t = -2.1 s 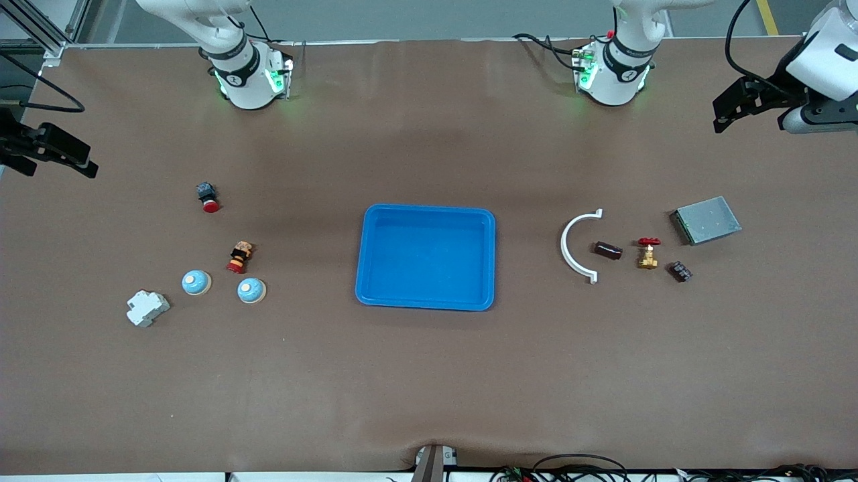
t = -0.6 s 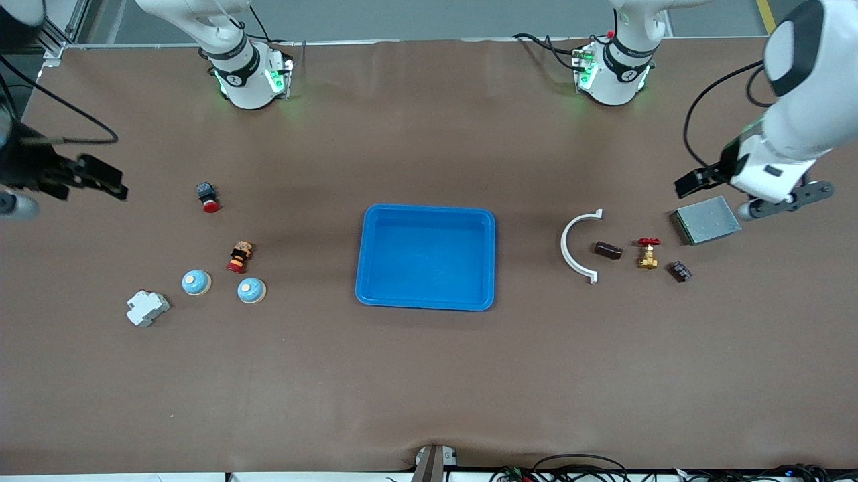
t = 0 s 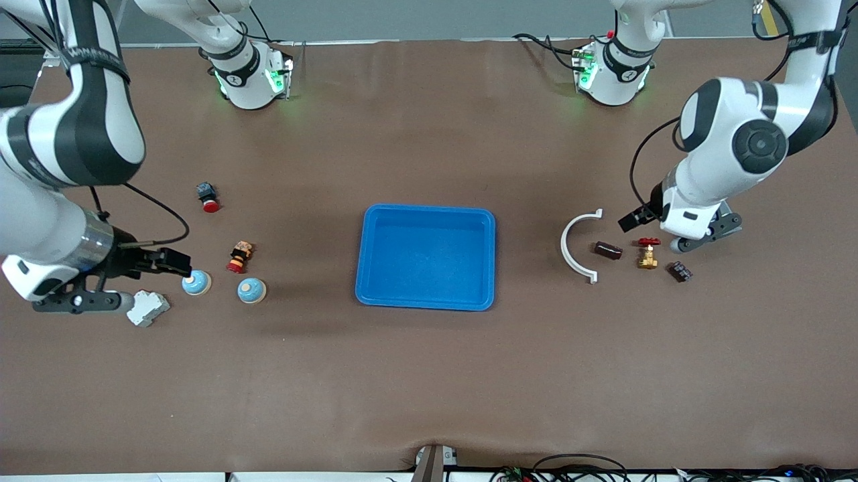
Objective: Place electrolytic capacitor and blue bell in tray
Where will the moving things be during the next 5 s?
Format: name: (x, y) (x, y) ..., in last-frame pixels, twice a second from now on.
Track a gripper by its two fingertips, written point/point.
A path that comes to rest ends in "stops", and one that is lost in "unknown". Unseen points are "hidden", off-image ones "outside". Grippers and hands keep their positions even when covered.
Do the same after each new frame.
blue bell: (251, 291) (251, 291) (251, 291) (251, 291) (251, 291) (251, 291) (251, 291) (251, 291) (263, 285) (302, 269) (356, 249)
dark brown cylindrical capacitor: (607, 250) (607, 250) (607, 250) (607, 250) (608, 250) (610, 254) (581, 245) (520, 239) (484, 233) (471, 233) (471, 238)
robot's left gripper: (625, 227)/(659, 209) (609, 250)/(626, 229) (608, 263)/(620, 241) (608, 262)/(618, 243) (611, 258)/(615, 249) (613, 264)/(618, 255) (586, 255)/(590, 243) (524, 247)/(526, 235) (482, 234)/(485, 222) (471, 239)/(474, 228) (470, 251)/(475, 227)
robot's right gripper: (142, 274)/(188, 273) (181, 286)/(223, 284) (212, 294)/(250, 289) (217, 307)/(252, 294) (225, 304)/(258, 288) (231, 298)/(263, 282) (235, 297)/(266, 282) (241, 297)/(263, 286) (246, 293)/(267, 282) (284, 267)/(307, 261) (345, 242)/(371, 242)

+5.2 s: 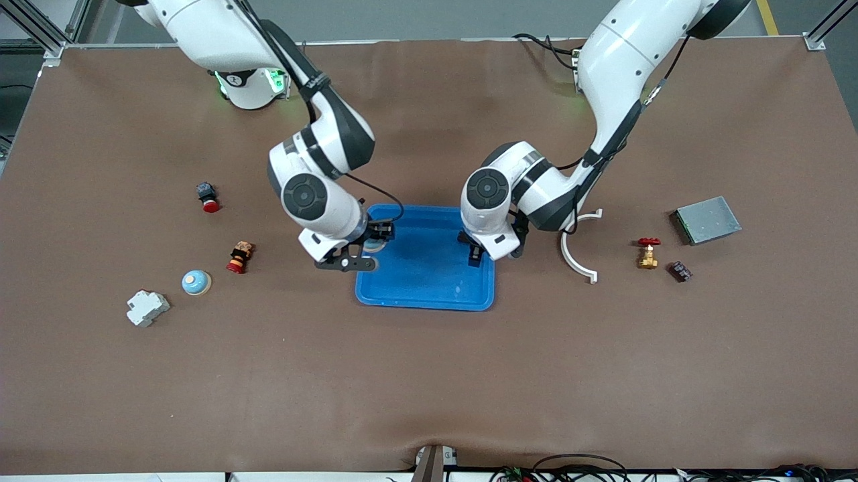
blue bell: (374, 242) (391, 240) stops
short black capacitor: (681, 272) (681, 272) (681, 272) hidden (681, 272) (681, 272) (681, 272) (676, 274) (622, 271) (564, 266) (524, 267)
robot's left gripper: (474, 256)/(481, 226) (535, 261)/(547, 225) (588, 269)/(606, 234) (641, 267)/(663, 235) (667, 276)/(690, 249) (676, 284)/(698, 261) (677, 281)/(688, 271) (678, 285)/(687, 277) (634, 281)/(643, 272) (563, 276)/(571, 265) (505, 272)/(512, 262)
robot's right gripper: (362, 237)/(387, 237) (383, 234)/(407, 236) (384, 239)/(408, 241) (387, 239)/(410, 241) (383, 240)/(416, 241) (272, 240)/(314, 231) (160, 276)/(200, 253) (151, 312)/(181, 283) (179, 307)/(204, 280) (184, 298)/(208, 272) (185, 294)/(209, 268)

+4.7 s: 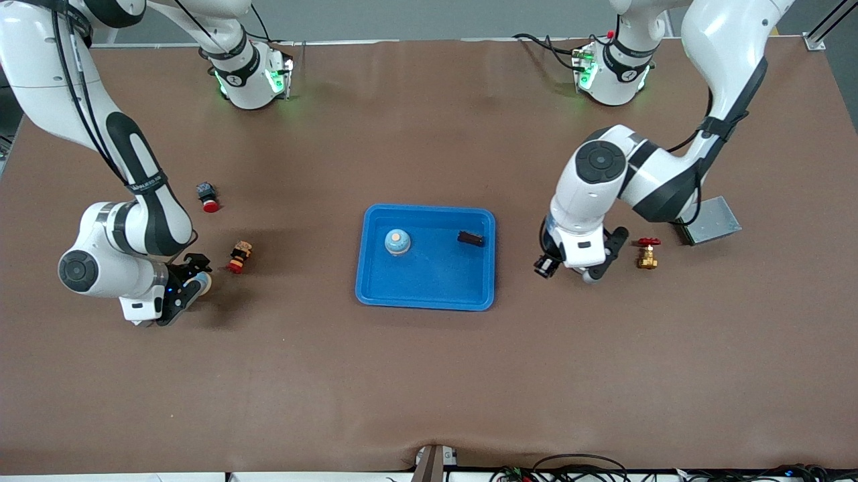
blue bell: (196, 283) (196, 283) (196, 283) (196, 281) (198, 279) (211, 275) (287, 265) (352, 262) (387, 272) stops
short black capacitor: (544, 265) (513, 267) (482, 270) (470, 271) stops
robot's left gripper: (543, 276)/(551, 265) (489, 272)/(496, 261) (473, 274)/(479, 263) (469, 276)/(477, 263) (472, 291)/(489, 261) (513, 304)/(532, 270) (556, 289)/(582, 256) (611, 267)/(648, 241) (670, 235)/(718, 217) (690, 209)/(743, 193) (707, 198)/(763, 182)
robot's right gripper: (185, 296)/(209, 270) (182, 294)/(206, 268) (181, 295)/(206, 270) (187, 292)/(205, 273) (191, 290)/(207, 274) (187, 280)/(207, 266) (268, 259)/(293, 255) (356, 257)/(381, 259) (374, 269)/(398, 272) (377, 274)/(401, 276) (379, 275)/(402, 278)

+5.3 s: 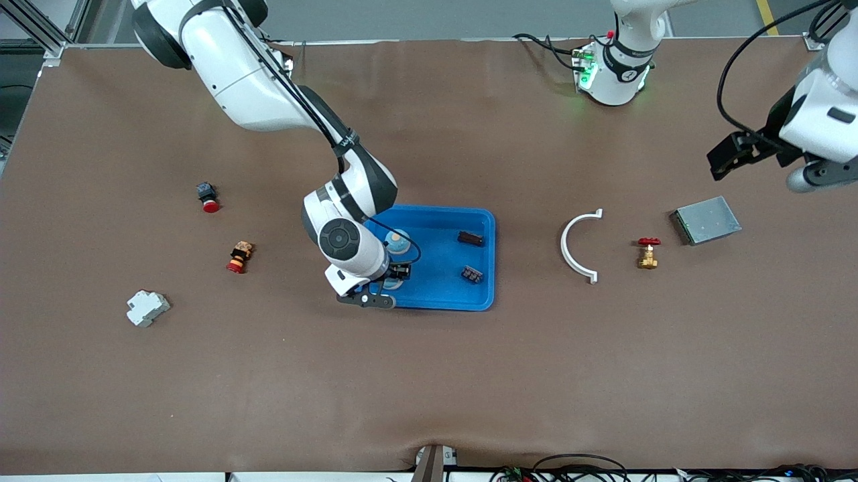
robot's left gripper: (716, 175)/(777, 162) (725, 144)/(783, 134) (719, 140)/(778, 133) (718, 139)/(778, 135) (717, 136)/(777, 134) (712, 137)/(772, 135) (710, 138)/(769, 137) (709, 138)/(769, 137) (724, 139)/(785, 138) (741, 147)/(801, 144) (739, 158)/(798, 156)
robot's right gripper: (380, 274)/(403, 277) (374, 274)/(408, 277) (352, 244)/(392, 247) (274, 208)/(321, 211) (193, 200)/(241, 206) (109, 213)/(158, 213) (49, 204)/(98, 208) (45, 203)/(96, 208) (44, 202)/(96, 208) (47, 196)/(99, 201) (48, 196)/(99, 201)

